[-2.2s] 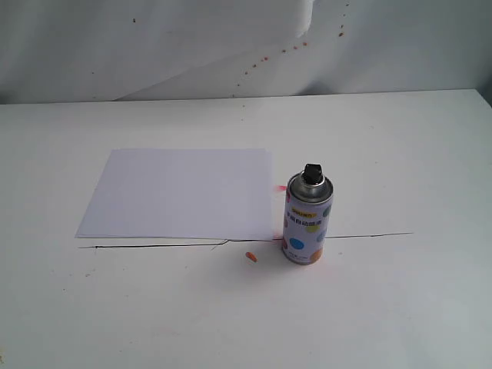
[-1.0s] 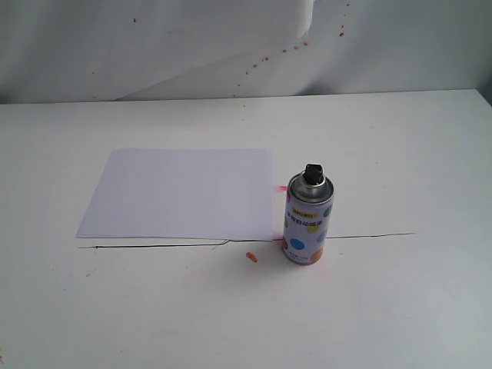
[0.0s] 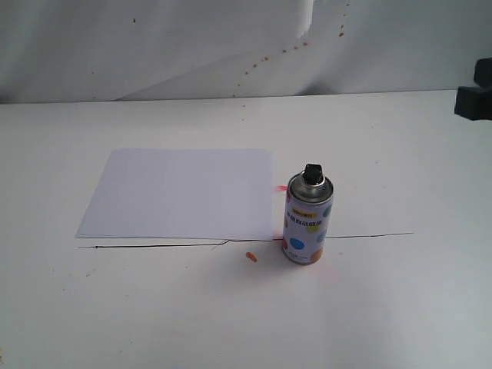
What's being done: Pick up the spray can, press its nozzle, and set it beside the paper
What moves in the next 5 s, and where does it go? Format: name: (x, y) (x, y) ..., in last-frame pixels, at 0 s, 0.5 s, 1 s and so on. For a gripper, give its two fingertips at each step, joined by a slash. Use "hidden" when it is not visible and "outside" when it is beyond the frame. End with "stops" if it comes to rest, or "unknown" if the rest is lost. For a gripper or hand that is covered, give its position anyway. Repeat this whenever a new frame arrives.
right gripper: (456, 105)/(475, 74) (430, 156)/(448, 123) (404, 208)/(421, 172) (367, 241)/(393, 206) (334, 248)/(383, 219) (305, 256)/(365, 228) (287, 253)/(342, 223) (278, 245)/(331, 214) (272, 244)/(325, 217) (270, 232)/(323, 208) (282, 221)/(328, 207)

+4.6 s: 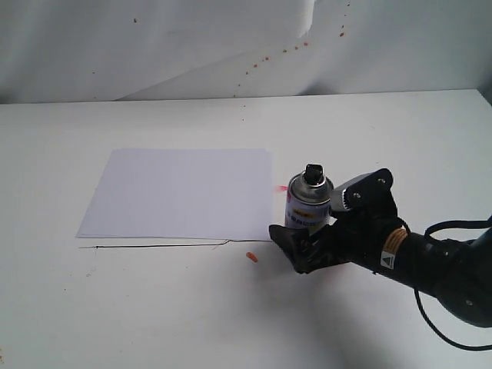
spray can with coloured dots: (307, 217) (316, 209) (308, 168) (298, 135) (276, 133) (254, 131) (236, 130) (238, 133) (239, 135) (240, 137) (235, 131)
right gripper: (270, 231)/(323, 207) (285, 219)/(330, 208) (280, 186)/(322, 173) (271, 160)/(311, 145) (249, 158)/(289, 141) (228, 156)/(267, 137) (211, 155)/(250, 135) (215, 158)/(252, 136) (219, 160)/(255, 138) (222, 161)/(256, 138) (220, 155)/(253, 132)

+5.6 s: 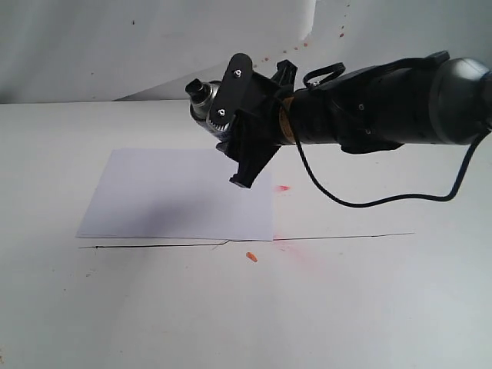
spray can with coloured dots: (229, 125) (226, 126) (223, 126) (226, 117) (257, 141) (248, 149) (240, 157) (237, 161) (235, 162) stops
right gripper: (218, 147)/(248, 125) (209, 148)/(243, 127) (201, 150)/(238, 129) (206, 139)/(241, 118) (244, 162)/(270, 138) (240, 170)/(261, 143) (235, 178)/(251, 148) (235, 182)/(249, 151) (233, 183)/(246, 152) stops

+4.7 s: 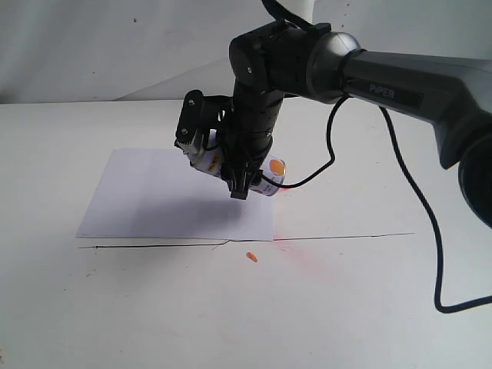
spray can with coloured dots: (233, 163) (233, 163) (232, 164) (234, 164) (239, 164) (241, 162) (241, 158) (243, 153) (248, 156) (248, 161) (247, 162)
right gripper: (231, 183)/(244, 153) (231, 183)/(244, 153) (230, 184)/(244, 154) (232, 184)/(246, 154) (236, 184)/(250, 154) (238, 183)/(252, 152) (239, 179)/(252, 148) (242, 173)/(254, 143) (247, 177)/(258, 146) (248, 182)/(259, 151) (247, 183)/(258, 152)
left gripper: outside outside outside outside (66, 66)/(66, 56) (127, 101)/(129, 92) (156, 119)/(159, 110) (174, 126)/(176, 116) (181, 128)/(183, 118) (184, 137)/(187, 128) (186, 146)/(189, 136)

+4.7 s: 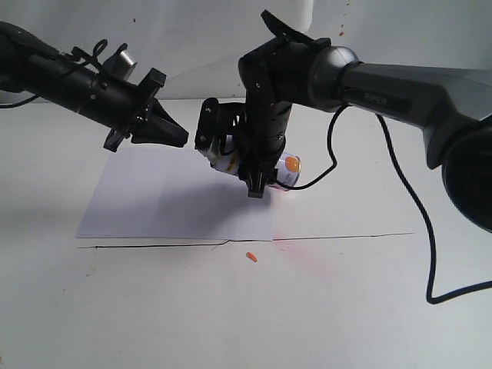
spray can with coloured dots: (248, 161) (247, 162) (246, 163) (250, 165) (251, 165) (252, 162) (250, 157) (234, 136) (230, 70) (291, 46) (327, 55)
right gripper: (248, 182)/(259, 151) (246, 183)/(257, 152) (246, 184)/(257, 153) (250, 186)/(261, 154) (251, 186)/(262, 155) (250, 183)/(263, 152) (244, 177)/(262, 148) (225, 159)/(248, 129) (213, 98)/(247, 70) (262, 69)/(308, 54) (292, 78)/(344, 69)
left gripper: (184, 144)/(188, 135) (187, 147)/(190, 138) (190, 151)/(193, 142) (194, 156)/(198, 146) (196, 155)/(200, 146) (153, 135)/(155, 126) (94, 110)/(96, 100) outside outside outside outside

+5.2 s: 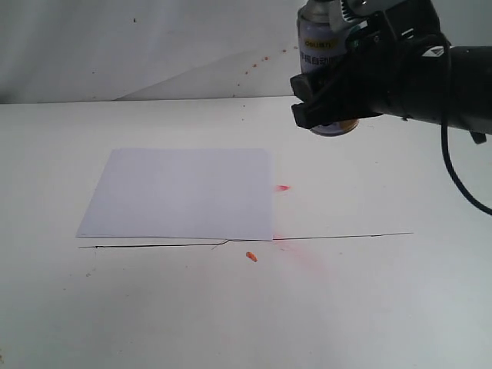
spray can with coloured dots: (327, 60) (330, 56) (321, 75) (321, 100) (319, 125) (312, 147) (310, 155) stops
right gripper: (292, 85)/(344, 75) (297, 81)/(347, 71) (288, 98)/(337, 87) (290, 119)/(335, 110) (290, 140)/(333, 132) (285, 159)/(327, 150) (285, 164)/(326, 156) (275, 156)/(330, 147) (279, 128)/(337, 120) (301, 64)/(359, 65) (418, 91)/(437, 20)

